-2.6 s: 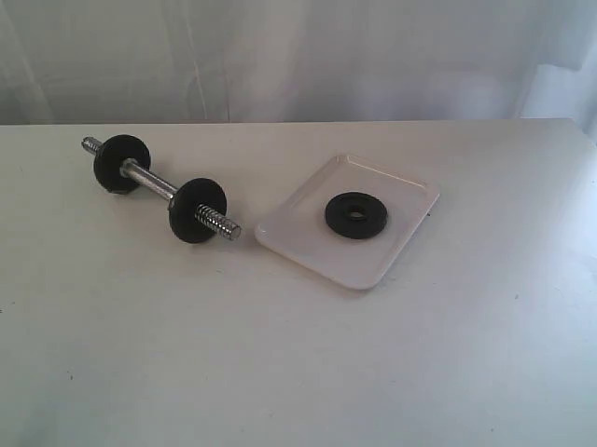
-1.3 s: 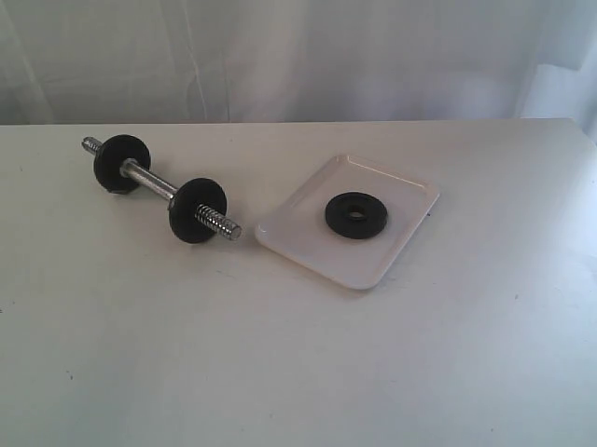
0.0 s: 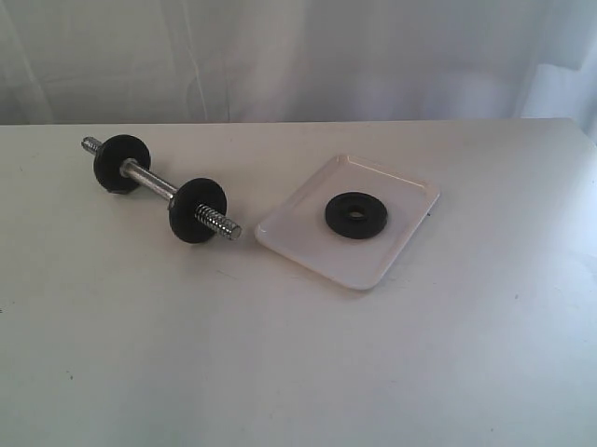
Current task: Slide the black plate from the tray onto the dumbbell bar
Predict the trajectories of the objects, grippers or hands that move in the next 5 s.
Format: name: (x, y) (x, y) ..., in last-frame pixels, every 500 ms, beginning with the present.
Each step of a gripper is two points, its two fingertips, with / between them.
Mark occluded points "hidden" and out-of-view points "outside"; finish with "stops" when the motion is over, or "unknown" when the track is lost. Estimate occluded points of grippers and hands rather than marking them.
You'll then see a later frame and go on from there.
dumbbell with chrome bar: (160, 187) (160, 187) (160, 187) (160, 187) (160, 187) (160, 187) (160, 187) (154, 191) (147, 203) (145, 225) (156, 239)
robot's left gripper: outside outside (16, 100)/(19, 102) (139, 159)/(138, 162) (158, 167)/(157, 170) (174, 158)/(149, 216) (191, 179)/(165, 237) (186, 201)/(173, 228) (182, 204)/(174, 231) (197, 233)/(187, 258) (215, 235)/(208, 259)

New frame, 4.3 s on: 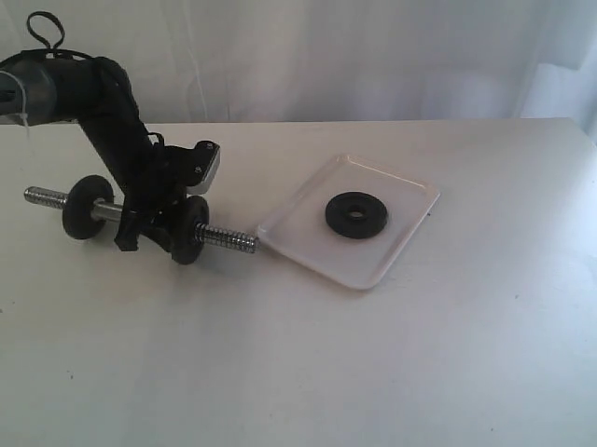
dumbbell with chrome bar: (139, 219) (153, 234) (160, 248) (163, 254) (166, 253) (168, 251) stops
robot's left gripper: (188, 227)/(180, 251) (204, 242)/(196, 266) (219, 247)/(213, 271) (217, 268)/(212, 292) (220, 264)/(216, 288) (221, 263)/(217, 287) (221, 261)/(217, 285) (222, 260)/(218, 284) (222, 260)/(218, 284) (223, 259)/(220, 283) (225, 258)/(223, 282)
robot's right gripper: outside outside outside outside outside outside outside outside outside (364, 133)/(364, 133) (391, 167)/(391, 167)

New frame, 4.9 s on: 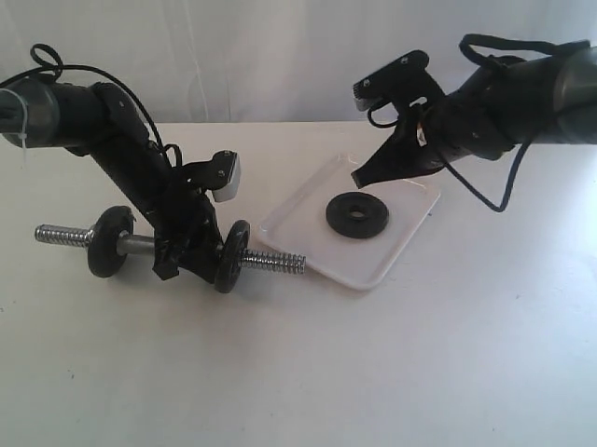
robot's right gripper: (394, 160)/(394, 160) (383, 187)/(383, 187) (364, 189)/(378, 181) (333, 208)/(393, 173) (323, 211)/(384, 187) (320, 212)/(380, 190) (323, 219)/(383, 196) (320, 223)/(379, 201) (320, 225)/(380, 206) stops

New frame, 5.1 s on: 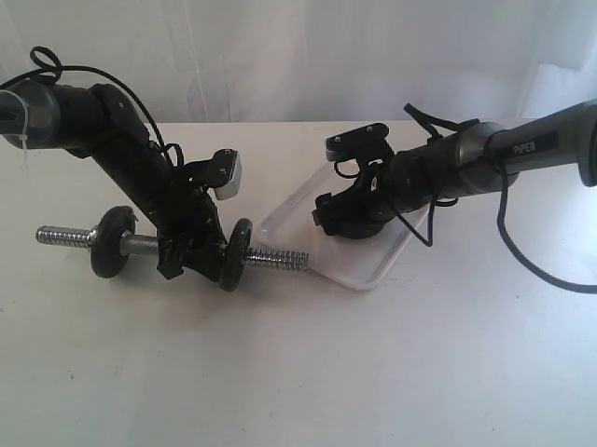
dumbbell with chrome bar: (173, 248) (173, 249) (173, 249) (173, 249) (173, 249) (173, 249) (173, 249) (173, 247) (172, 238) (172, 230) (175, 228)
black weight plate: (355, 216) (355, 216) (359, 220) (377, 228) (373, 237) (376, 239) (378, 241) (376, 235) (355, 197) (337, 165) (325, 170)
robot's left gripper: (229, 256)/(227, 279) (228, 257)/(227, 280) (228, 256)/(227, 279) (228, 256)/(227, 279) (228, 256)/(228, 279) (228, 256)/(228, 279) (228, 256)/(228, 278) (228, 254)/(228, 276) (221, 230)/(223, 250) (227, 222)/(227, 242) (231, 218)/(232, 238)
robot's right gripper: (323, 226)/(378, 208) (323, 226)/(377, 206) (324, 224)/(379, 202) (341, 237)/(395, 210) (338, 246)/(393, 221) (341, 249)/(395, 223) (344, 257)/(400, 229) (341, 249)/(395, 221) (328, 193)/(371, 198) (312, 150)/(339, 169) (311, 180)/(337, 188)

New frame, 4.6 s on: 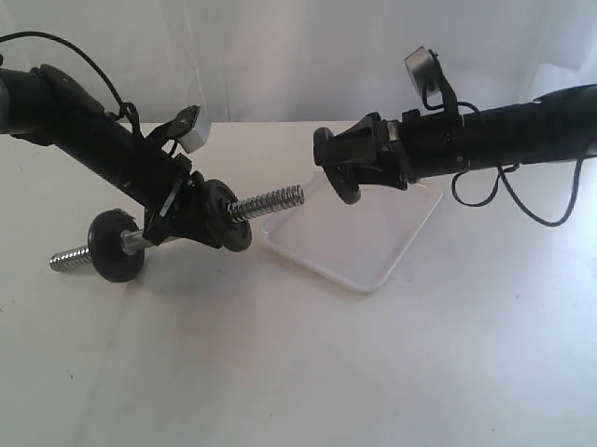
dumbbell with chrome bar: (173, 229) (176, 228) (178, 226) (178, 227) (175, 231) (172, 235) (169, 237) stops
black weight plate: (337, 166) (322, 171) (307, 176) (308, 181) (310, 192) (308, 200) (304, 202) (299, 204) (298, 213) (293, 219) (280, 223)
robot's left gripper: (227, 222)/(228, 242) (232, 218)/(233, 237) (233, 217)/(234, 236) (233, 217)/(234, 237) (228, 226)/(227, 246) (228, 228)/(227, 248) (227, 231)/(225, 251) (220, 236)/(216, 257) stops
robot's right gripper: (312, 156)/(339, 173) (308, 178)/(334, 186) (281, 170)/(309, 178) (281, 182)/(309, 185) (282, 194)/(309, 195) (289, 197)/(315, 198) (282, 201)/(309, 202) (272, 204)/(299, 203) (270, 217)/(297, 212) (269, 224)/(296, 217) (255, 225)/(283, 219)

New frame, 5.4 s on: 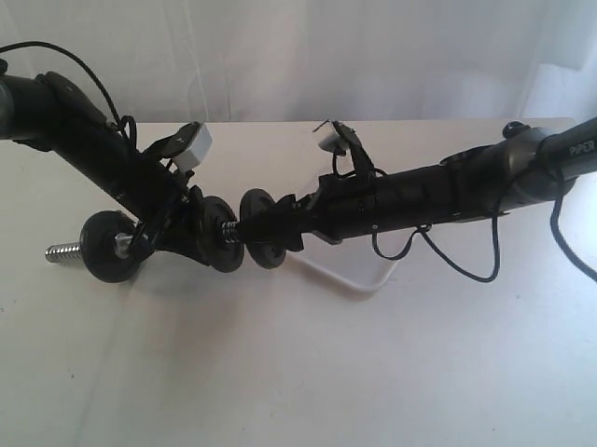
dumbbell with chrome bar: (169, 239) (169, 240) (166, 245) (202, 246) (223, 249) (225, 242) (230, 240) (242, 239) stops
black weight plate: (262, 228) (257, 230) (231, 245) (276, 257) (299, 264) (301, 251) (310, 248) (325, 245) stops
white plastic tray: (351, 223) (351, 223) (351, 223) (351, 223) (351, 223) (356, 215) (359, 212) (363, 208) stops
robot's left gripper: (222, 240)/(218, 262) (223, 240)/(218, 262) (219, 249)/(212, 272) (262, 253)/(259, 278) (280, 255)/(277, 281) (281, 243)/(281, 269) (281, 243)/(281, 268) (302, 203)/(314, 252) (299, 173)/(310, 217) (244, 174)/(245, 176) (180, 166)/(183, 167)
robot's right gripper: (235, 233)/(270, 224) (230, 236)/(266, 223) (253, 229)/(291, 211) (337, 169)/(339, 169) (341, 173)/(341, 173) (341, 176)/(341, 176) (341, 177)/(341, 177) (341, 178)/(341, 178) (341, 178)/(341, 178) (351, 176)/(351, 176) (371, 166)/(371, 166)

